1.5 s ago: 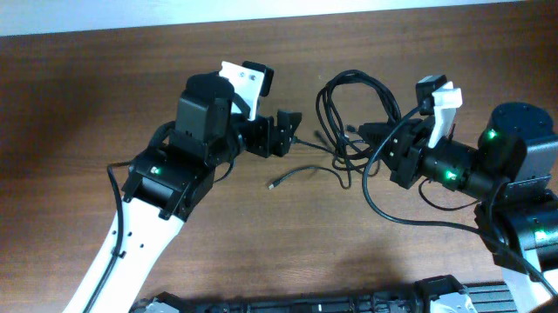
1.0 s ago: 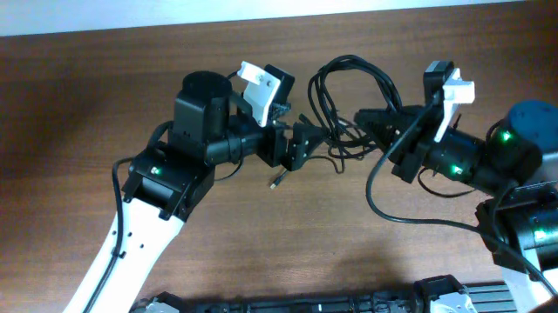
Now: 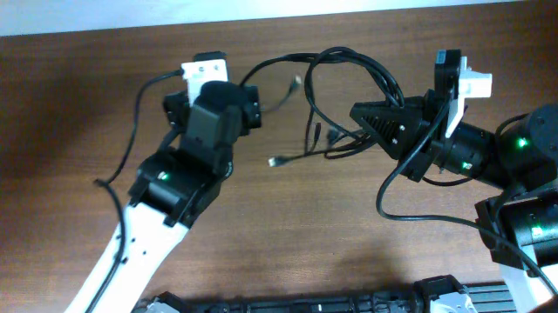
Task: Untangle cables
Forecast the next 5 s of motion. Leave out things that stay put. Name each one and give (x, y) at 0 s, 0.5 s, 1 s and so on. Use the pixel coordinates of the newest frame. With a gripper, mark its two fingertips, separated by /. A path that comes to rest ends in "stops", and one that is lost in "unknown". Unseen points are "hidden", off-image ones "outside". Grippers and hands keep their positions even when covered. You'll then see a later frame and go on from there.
black cable 1: (342, 97) (344, 100) (347, 102) (344, 107) (338, 114) (339, 114) (340, 115) (341, 114) stops
black cable 2: (330, 97) (335, 101) (341, 105) (339, 112) (334, 119) (335, 119) (336, 120) (336, 120) stops
black cable 3: (330, 109) (328, 113) (326, 118) (323, 124) (319, 129) (319, 129) (319, 129) (320, 129) (325, 129) stops
robot's left gripper: (189, 92)/(244, 86) (161, 98)/(218, 90) (202, 80)/(258, 82) (260, 78)/(308, 92) (287, 91)/(315, 99) (310, 96)/(326, 102) (308, 93)/(327, 99) (315, 89)/(325, 92) (326, 90)/(339, 95) (337, 97)/(356, 105) (329, 92)/(329, 92)
robot's right gripper: (353, 110)/(353, 110) (345, 107)/(345, 107) (359, 95)/(359, 95) (345, 109)/(345, 109) (343, 113)/(343, 113) (340, 116)/(340, 116) (340, 117)/(340, 117) (338, 122)/(338, 122) (337, 124)/(337, 124) (337, 122)/(337, 122) (353, 116)/(353, 116)

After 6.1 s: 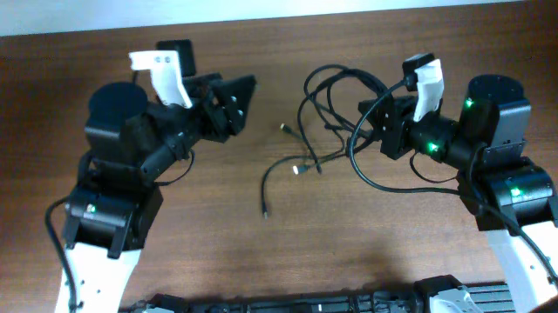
black cable 1: (339, 111) (347, 96) (349, 94) (350, 94) (348, 99) (339, 106) (327, 114) (327, 124) (335, 134) (341, 141) (339, 148)
black cable 2: (337, 119) (344, 101) (346, 99) (345, 99) (344, 105) (336, 116) (327, 129) (326, 136) (330, 141) (335, 147) (333, 153)
black cable 3: (319, 141) (330, 120) (330, 118) (329, 119) (328, 122) (321, 131) (313, 142) (310, 148) (312, 151) (315, 155) (314, 162)
robot's left gripper: (224, 78)/(256, 81) (322, 104)/(348, 109) (335, 106)/(355, 108) (327, 93)/(339, 93) (330, 89)/(330, 89) (343, 81)/(343, 81) (270, 47)/(270, 47) (226, 61)/(225, 58) (226, 103)/(241, 76) (311, 101)/(322, 136) (338, 129)/(338, 129)
robot's right gripper: (361, 104)/(361, 104) (362, 90)/(362, 90) (362, 86)/(362, 86) (358, 89)/(358, 89) (355, 96)/(355, 96) (375, 106)/(375, 106) (366, 118)/(366, 118) (359, 127)/(359, 127) (364, 119)/(364, 119) (354, 133)/(354, 133) (346, 140)/(354, 132)

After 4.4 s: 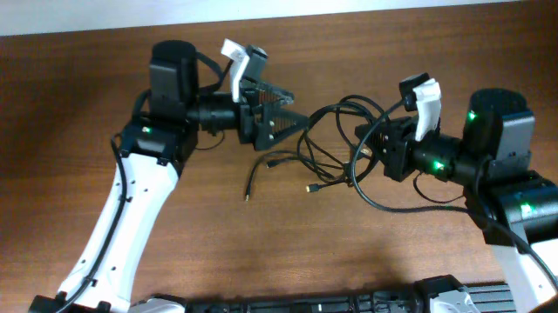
black cable 1: (341, 140) (339, 147) (326, 144) (317, 144) (320, 151) (316, 153) (310, 153) (299, 154) (266, 157) (315, 127) (308, 116)
black cable 2: (336, 145) (333, 152) (321, 150) (313, 149) (315, 155) (309, 157) (301, 157) (288, 159) (258, 164) (310, 134) (304, 124)
black cable 3: (316, 154) (314, 161) (304, 160) (296, 159) (296, 164) (290, 166) (281, 166) (270, 168) (246, 176) (292, 155) (289, 151)
robot's left gripper: (295, 98)/(309, 122) (338, 130)/(338, 130) (316, 117)/(316, 117) (298, 116)/(298, 116) (313, 129)/(313, 129) (326, 151)/(326, 151) (322, 142)/(322, 142) (288, 135)/(288, 135) (270, 129)/(270, 129) (313, 112)/(313, 112) (287, 86)/(287, 86)
robot's right gripper: (357, 130)/(357, 130) (349, 137)/(351, 135) (351, 138)/(375, 126) (356, 129)/(383, 119) (356, 127)/(382, 118) (383, 128)/(417, 126) (400, 125)/(445, 126) (420, 119)/(476, 127) (410, 123)/(464, 127) (347, 159)/(381, 126) (343, 174)/(372, 139)

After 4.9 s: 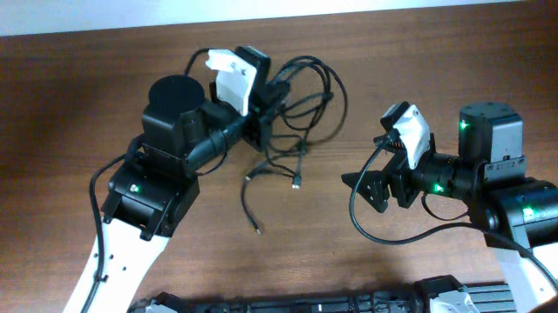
black cable 1: (303, 111) (330, 135) (329, 133) (338, 117) (345, 127) (350, 151) (356, 175) (358, 180) (359, 180) (359, 177) (366, 101)
black cable 2: (299, 119) (325, 143) (325, 140) (334, 126) (341, 137) (345, 156) (350, 174) (350, 178) (350, 178) (350, 177) (360, 118)
black cable 3: (284, 148) (308, 162) (308, 161) (316, 146) (324, 160) (334, 172) (345, 184) (347, 187) (347, 187) (347, 186) (345, 134)
robot's left gripper: (289, 86)/(289, 86) (316, 108)/(316, 108) (312, 99)/(333, 129) (300, 91)/(333, 134) (283, 96)/(327, 116) (238, 108)/(290, 132) (230, 107)/(283, 130) (229, 112)/(282, 134) stops
robot's right gripper: (344, 177)/(373, 142) (338, 163)/(365, 124) (349, 135)/(350, 134) (365, 101)/(365, 100) (378, 96)/(378, 96) (459, 25)/(459, 25) (392, 118)/(427, 110) (362, 136)/(396, 136) (357, 141)/(370, 144) (364, 162)/(365, 162) outside

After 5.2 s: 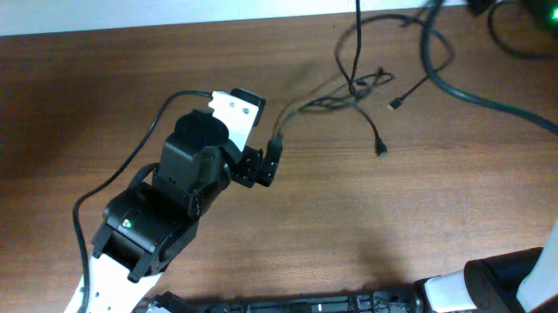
black cable 1: (371, 52) (432, 52) (474, 89) (515, 127) (546, 160) (538, 178) stops
black cable 2: (366, 78) (373, 169) (374, 171) (374, 174) stops
black cable 3: (344, 100) (384, 194) (392, 202) (400, 210) (407, 217) stops
robot's right gripper: outside outside outside outside outside outside outside (429, 88)/(467, 101) (366, 144)/(400, 133) (320, 190)/(343, 172) (325, 195)/(338, 183)

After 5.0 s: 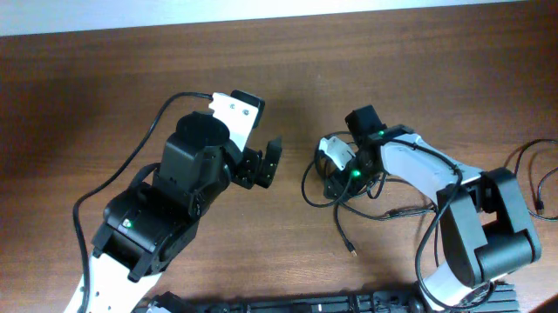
black cable 2: (374, 177) (367, 189) (371, 170) (412, 117) (466, 107) (502, 124) (513, 130) (507, 115) (491, 114) (471, 130) (466, 133)
robot's right gripper: (325, 195)/(338, 183) (322, 206)/(322, 206) (327, 119)/(327, 119) outside outside outside outside (547, 26)/(547, 26) (456, 96)/(456, 96) (440, 98)/(465, 102) (425, 121)/(458, 122)

